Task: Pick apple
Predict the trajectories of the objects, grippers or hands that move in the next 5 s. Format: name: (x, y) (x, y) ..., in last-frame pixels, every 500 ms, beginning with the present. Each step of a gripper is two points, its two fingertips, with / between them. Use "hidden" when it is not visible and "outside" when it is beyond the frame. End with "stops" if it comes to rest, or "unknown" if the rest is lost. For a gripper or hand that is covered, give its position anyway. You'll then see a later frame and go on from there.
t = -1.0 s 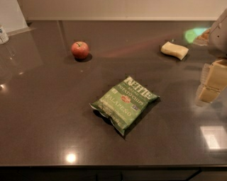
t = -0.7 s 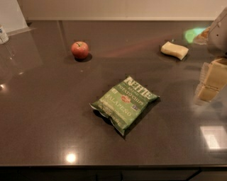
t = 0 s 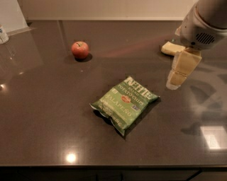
robot gripper: (171, 87)/(176, 34) (152, 74)/(164, 29) (136, 66)/(151, 28) (122, 62)/(139, 28) (110, 62)/(127, 31) (99, 61)/(116, 33) (89, 62)/(106, 36) (81, 62)/(98, 38) (74, 63)/(92, 40) (73, 60)/(85, 42) (73, 56)/(80, 41)

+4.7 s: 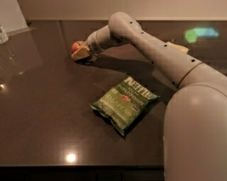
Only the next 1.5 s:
red apple: (80, 49) (79, 46) (76, 38) (73, 28)
robot gripper: (73, 58)/(81, 43) (72, 54)/(80, 39) (70, 47)/(78, 32) (68, 39)/(75, 23)

